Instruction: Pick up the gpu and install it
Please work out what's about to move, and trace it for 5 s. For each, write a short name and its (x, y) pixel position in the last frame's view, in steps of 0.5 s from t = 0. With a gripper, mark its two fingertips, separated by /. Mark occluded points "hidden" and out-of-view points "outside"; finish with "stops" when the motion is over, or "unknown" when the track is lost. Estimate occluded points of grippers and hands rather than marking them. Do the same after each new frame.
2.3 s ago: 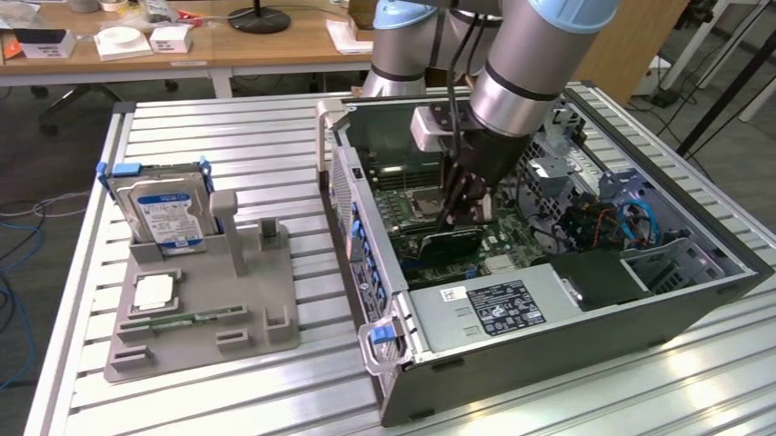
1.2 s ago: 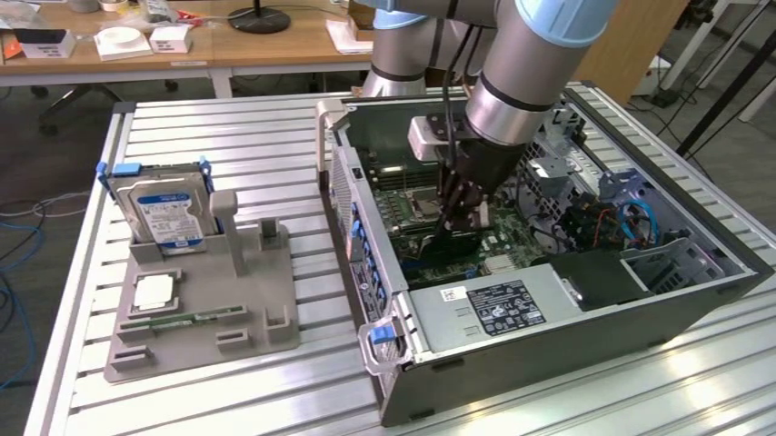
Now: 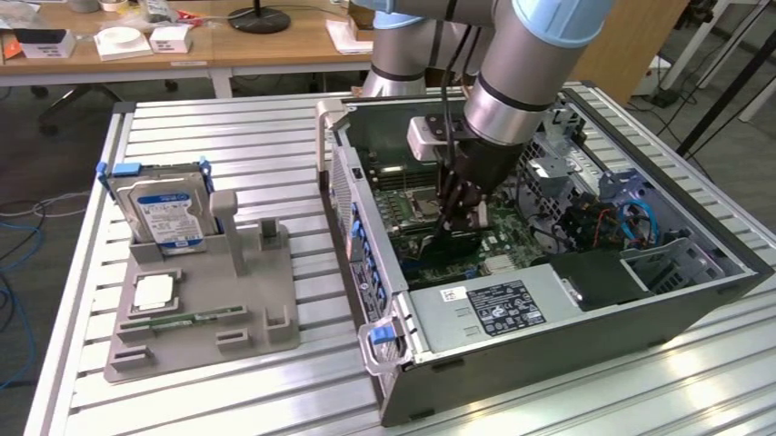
gripper: (440, 235)/(441, 236) (442, 229)/(442, 229) (443, 225)/(443, 226) (441, 225)/(441, 226) (441, 225)/(441, 226) (441, 225)/(441, 226) (438, 226)/(438, 226) (427, 228)/(427, 228) (418, 228)/(418, 228) stops

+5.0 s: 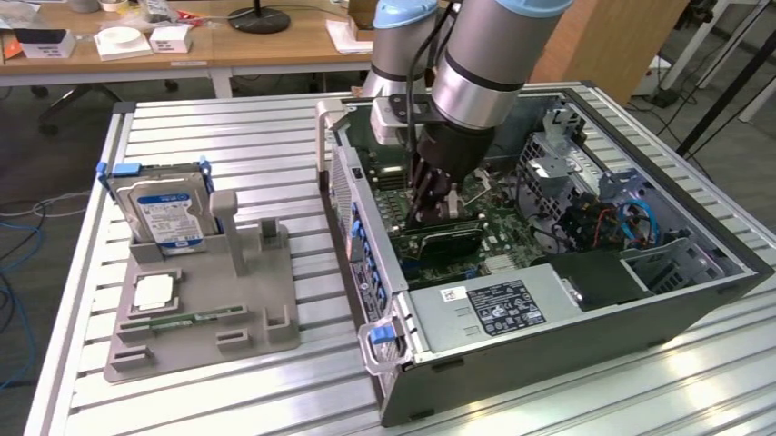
gripper: (414, 226)/(414, 227) (414, 226)/(414, 227) (414, 226)/(414, 227) (412, 227)/(412, 227) (406, 226)/(406, 227) (401, 223)/(401, 224) stops

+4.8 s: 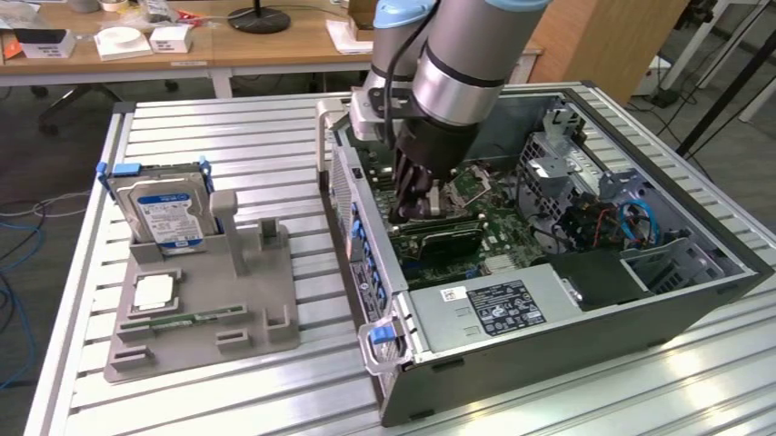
gripper: (398, 221)/(398, 221) (395, 226)/(395, 226) (391, 228)/(391, 228) (391, 226)/(391, 227) (390, 226)/(390, 226) (386, 227)/(386, 227) (385, 227)/(385, 227) (383, 226)/(383, 226) (382, 224)/(382, 224) stops

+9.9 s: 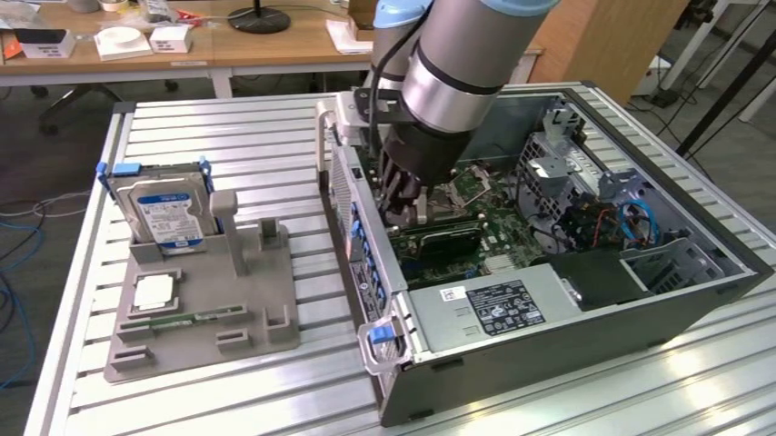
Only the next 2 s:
gripper: (384, 225)/(384, 225) (384, 227)/(384, 227) (384, 229)/(384, 229) (386, 229)/(386, 229) (401, 227)/(401, 227)

